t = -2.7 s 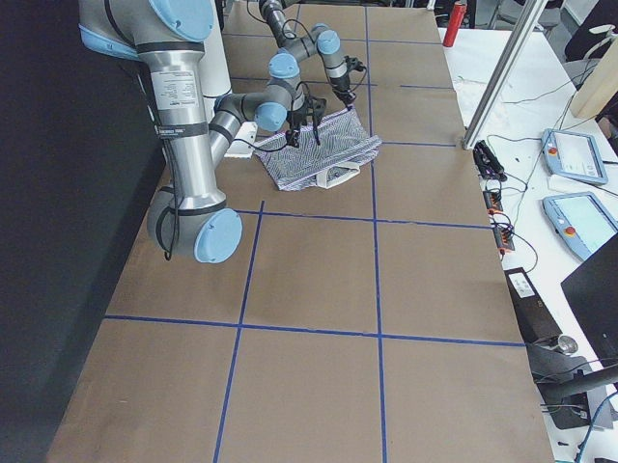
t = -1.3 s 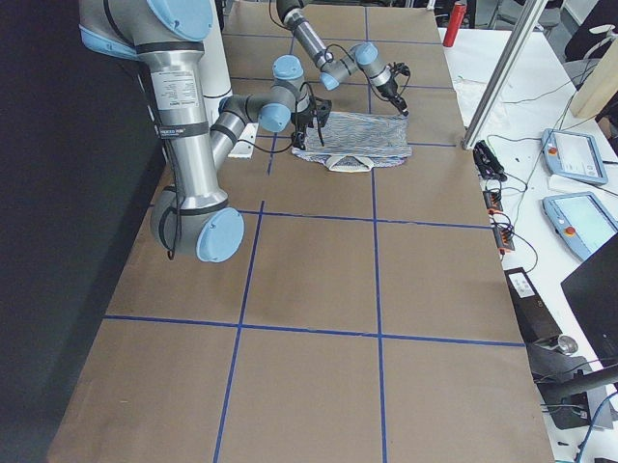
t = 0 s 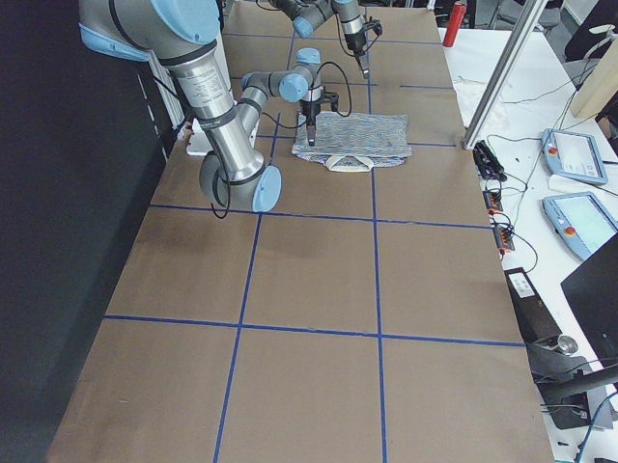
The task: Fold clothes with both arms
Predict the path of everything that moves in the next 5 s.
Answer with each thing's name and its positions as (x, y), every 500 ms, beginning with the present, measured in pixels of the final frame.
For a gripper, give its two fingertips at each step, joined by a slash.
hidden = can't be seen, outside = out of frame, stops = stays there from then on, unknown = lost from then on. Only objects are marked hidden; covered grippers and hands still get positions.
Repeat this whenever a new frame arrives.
robot's right gripper: (310, 133)/(311, 146) (304, 142)/(306, 153) (302, 147)/(305, 158) (302, 151)/(304, 162) (304, 155)/(307, 166) (304, 166)/(309, 177) (315, 153)/(321, 164) (320, 149)/(326, 160) (318, 152)/(324, 163) (318, 155)/(324, 165) (319, 164)/(326, 174)

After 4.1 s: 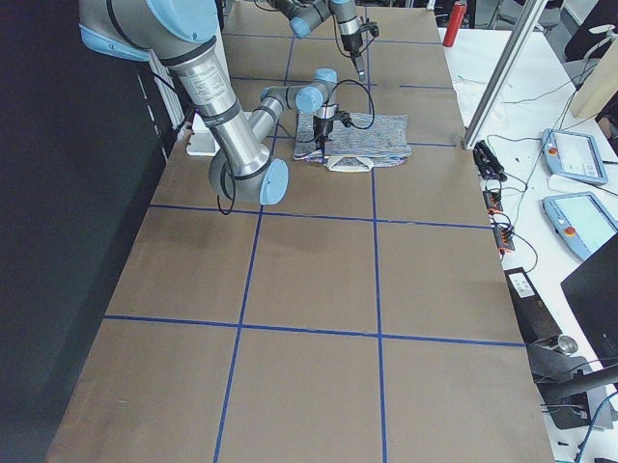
robot's right gripper: (317, 153)/(324, 163) (318, 156)/(325, 166) (320, 167)/(328, 178) (333, 152)/(342, 163) (345, 144)/(353, 155) (344, 150)/(352, 161) (343, 153)/(351, 163) (345, 160)/(353, 171) (352, 175)/(362, 187) (364, 156)/(374, 168) (375, 141)/(385, 151)

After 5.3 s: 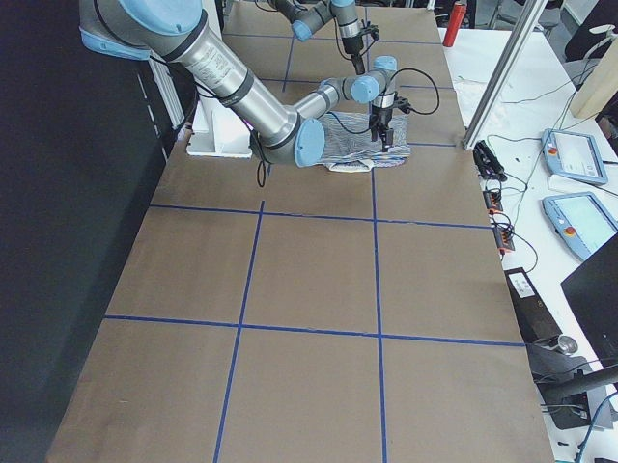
robot's left gripper: (359, 76)/(363, 84) (359, 76)/(362, 84) (359, 76)/(362, 84) (359, 76)/(362, 84) (359, 76)/(362, 84) (359, 76)/(362, 84) (349, 80)/(355, 87) (323, 96)/(333, 105) (308, 103)/(318, 113) (303, 107)/(311, 116) (302, 108)/(309, 116)
robot's right gripper: (372, 143)/(382, 153) (368, 148)/(378, 157) (368, 152)/(378, 162) (372, 157)/(382, 167) (387, 176)/(399, 187) (398, 161)/(410, 172) (379, 147)/(388, 162) (357, 139)/(362, 156) (353, 136)/(356, 154) stops

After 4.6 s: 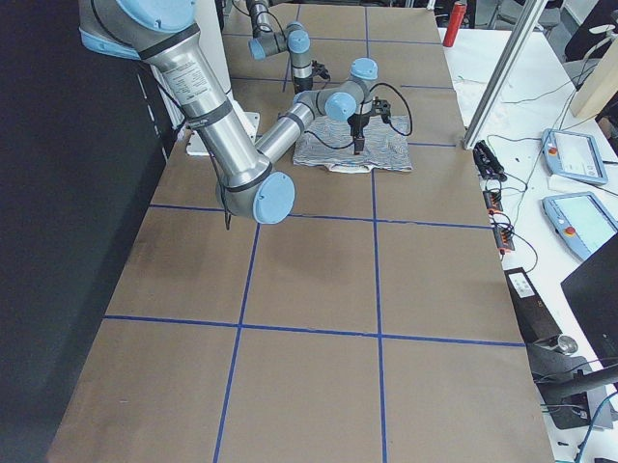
robot's left gripper: (302, 107)/(311, 116) (302, 109)/(309, 116) (302, 110)/(308, 116) (300, 111)/(305, 116) (300, 111)/(304, 116) (301, 113)/(302, 115) (301, 110)/(301, 111) stops
robot's right gripper: (353, 137)/(356, 154) (353, 137)/(356, 154) (353, 138)/(356, 155) (353, 138)/(356, 155) (353, 139)/(356, 156) (353, 140)/(356, 157) (351, 138)/(352, 156) (331, 133)/(323, 149) (311, 136)/(298, 149) (307, 144)/(293, 156) (308, 147)/(294, 158)

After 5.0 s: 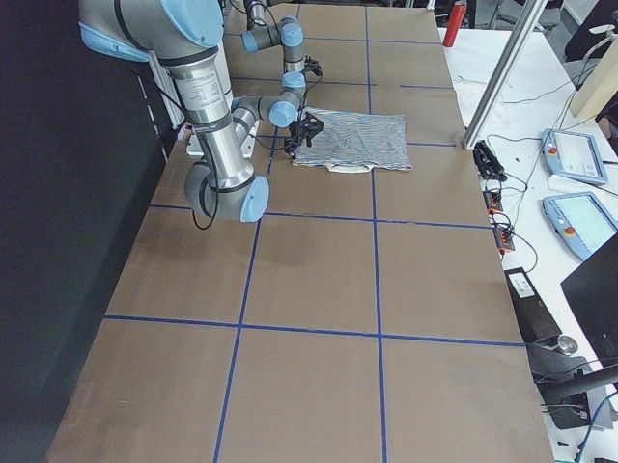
striped shirt: (352, 142) (353, 142) (353, 142) (353, 142) (351, 141) (340, 139) (331, 137) (338, 138) (346, 139) (352, 139) (358, 139)
robot's left gripper: (299, 109)/(299, 110) (299, 110)/(299, 110) (299, 110)/(299, 110) (299, 110)/(299, 110) (293, 109)/(293, 109) (276, 104)/(276, 104) (275, 100)/(275, 101) (297, 98)/(297, 98) (326, 91)/(327, 91) (330, 94)/(331, 94) (362, 96)/(363, 97)
robot's right gripper: (308, 147)/(294, 158) (308, 148)/(294, 159) (305, 152)/(301, 156) (305, 152)/(304, 153) (302, 146)/(301, 147) (284, 138)/(283, 139) (287, 137)/(286, 138) (312, 136)/(311, 137) (338, 135)/(337, 137) (348, 138)/(347, 139) (374, 135)/(373, 136)

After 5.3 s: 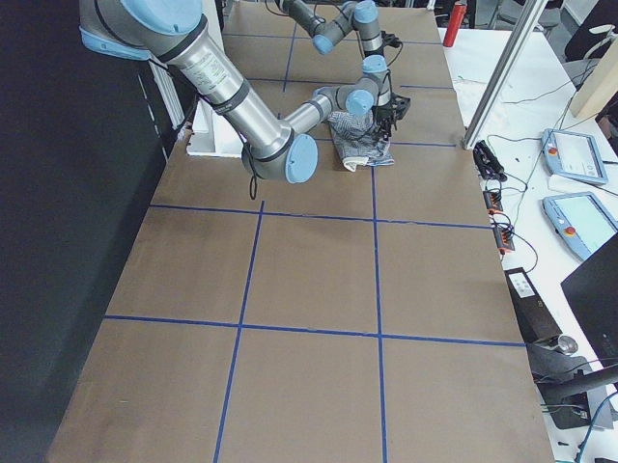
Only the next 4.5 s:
robot's left gripper: (390, 79)/(397, 82) (390, 68)/(401, 74) (385, 48)/(391, 55) (382, 4)/(381, 14) outside outside outside outside stops
robot's right gripper: (401, 140)/(397, 146) (415, 140)/(410, 157) (424, 178)/(426, 198) (417, 255)/(428, 283) (377, 317)/(389, 352) (340, 303)/(345, 340) (337, 296)/(338, 332) (339, 291)/(342, 325) (340, 285)/(342, 320) (339, 285)/(342, 319)

